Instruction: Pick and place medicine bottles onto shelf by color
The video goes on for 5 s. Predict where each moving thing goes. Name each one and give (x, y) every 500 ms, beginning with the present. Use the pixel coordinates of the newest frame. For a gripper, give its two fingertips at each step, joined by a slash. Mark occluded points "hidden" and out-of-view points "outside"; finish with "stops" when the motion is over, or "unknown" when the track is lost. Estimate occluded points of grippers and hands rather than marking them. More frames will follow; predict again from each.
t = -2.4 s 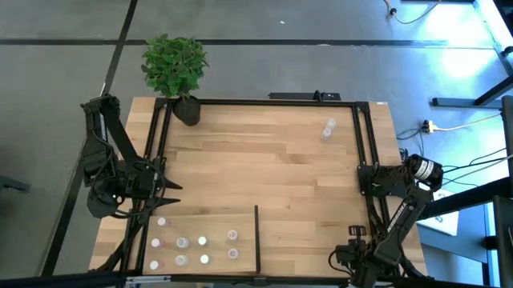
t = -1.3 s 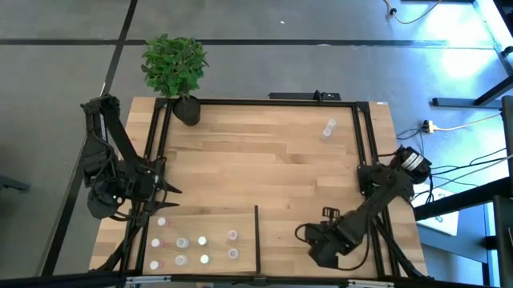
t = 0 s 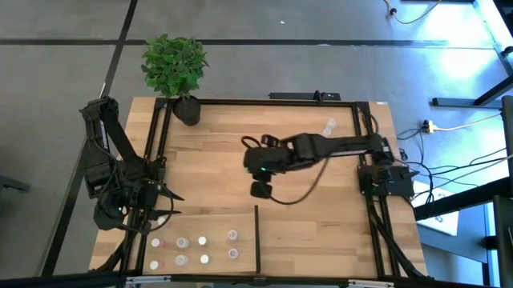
robot's left gripper: (184, 201)/(182, 212) (184, 201)/(182, 212) (187, 188)/(186, 199) (191, 182)/(192, 192) (193, 177)/(194, 188) (193, 175)/(194, 186) (193, 175)/(194, 186) (193, 175)/(194, 186) (193, 175)/(194, 186) (193, 178)/(194, 188) (197, 174)/(199, 183)
robot's right gripper: (251, 172)/(252, 165) (244, 158)/(246, 153) (243, 160)/(245, 154) (245, 166)/(246, 160) (252, 169)/(253, 164) (254, 173)/(255, 167) (252, 173)/(253, 167) (252, 173)/(253, 167) (251, 176)/(253, 165) (253, 173)/(255, 161) (260, 160)/(262, 146)

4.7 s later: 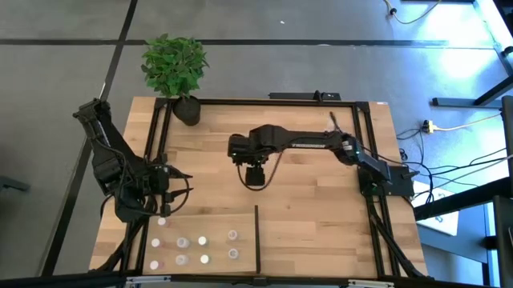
robot's left gripper: (193, 178)/(194, 188) (205, 172)/(206, 182) (228, 170)/(228, 180) (246, 166)/(245, 175) (247, 163)/(248, 171) (248, 163)/(248, 171) (249, 163)/(250, 173) (250, 160)/(251, 173) (252, 163)/(253, 175) (252, 163)/(253, 174) (253, 169)/(253, 173)
robot's right gripper: (252, 171)/(253, 158) (264, 159)/(266, 144) (274, 163)/(274, 148) (281, 162)/(282, 145) (279, 161)/(280, 145) (269, 161)/(270, 145) (263, 161)/(265, 144) stops

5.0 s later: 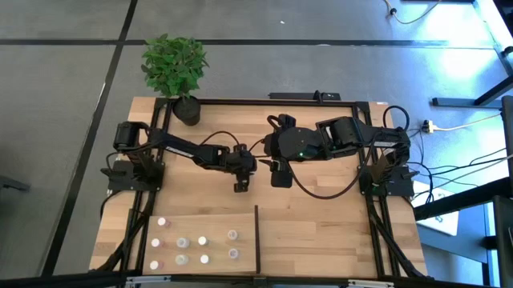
green bottle with white cap: (251, 170) hidden hidden (205, 210) (202, 217) (204, 222) (204, 224) stops
robot's left gripper: (253, 169)/(253, 173) (241, 170)/(242, 175) (219, 188)/(219, 193) (208, 208)/(208, 213) (205, 215)/(205, 220) (205, 219)/(205, 224) (207, 222)/(207, 227) (208, 223)/(207, 229) (208, 221)/(207, 231) stops
robot's right gripper: (259, 161)/(262, 144) (259, 161)/(261, 144) (273, 183)/(268, 167) (276, 192)/(269, 176) (270, 192)/(263, 175) stops

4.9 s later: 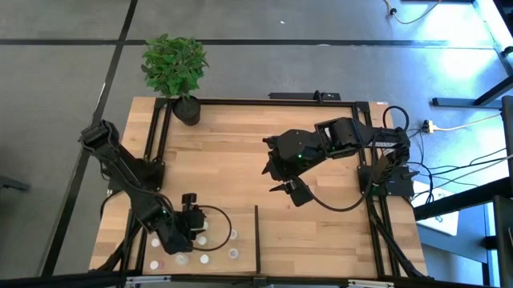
robot's left gripper: (205, 218)/(205, 230) (205, 218)/(204, 230) (204, 214)/(202, 227) (206, 189)/(207, 201) (208, 183)/(209, 195) (210, 175)/(213, 186) (211, 167)/(214, 178) (211, 155)/(215, 166) stops
robot's right gripper: (270, 191)/(263, 175) (270, 191)/(263, 175) (270, 191)/(263, 175) (270, 191)/(263, 175) (268, 174)/(268, 158) (282, 128)/(292, 118) (304, 133)/(314, 124) (315, 131)/(327, 127) (320, 136)/(331, 133) stops

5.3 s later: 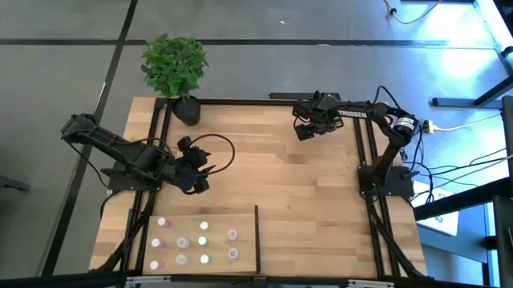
robot's right gripper: (314, 134)/(325, 131) (313, 134)/(321, 132) (313, 135)/(320, 132) (302, 133)/(307, 129) (279, 126)/(284, 121) (261, 139)/(264, 131) (246, 154)/(247, 146) (248, 170)/(248, 163) (249, 173)/(249, 166) stops

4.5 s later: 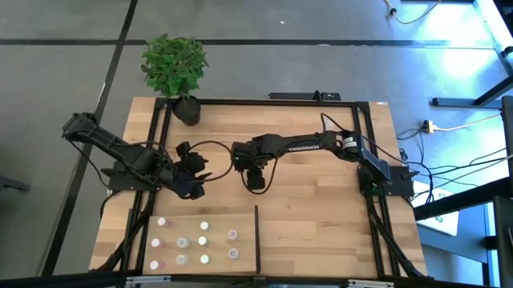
robot's left gripper: (208, 162)/(212, 173) (208, 162)/(212, 173) (208, 162)/(212, 173) (211, 162)/(214, 172) (230, 167)/(232, 177) (242, 168)/(243, 178) (245, 163)/(246, 173) (245, 165)/(247, 175) (247, 162)/(250, 175) (253, 163)/(255, 176) (253, 167)/(254, 174)
robot's right gripper: (250, 175)/(250, 167) (250, 177)/(250, 165) (254, 174)/(253, 162) (261, 153)/(262, 140) (267, 147)/(269, 132) (269, 147)/(271, 132) (263, 146)/(265, 131) (255, 143)/(258, 128) stops

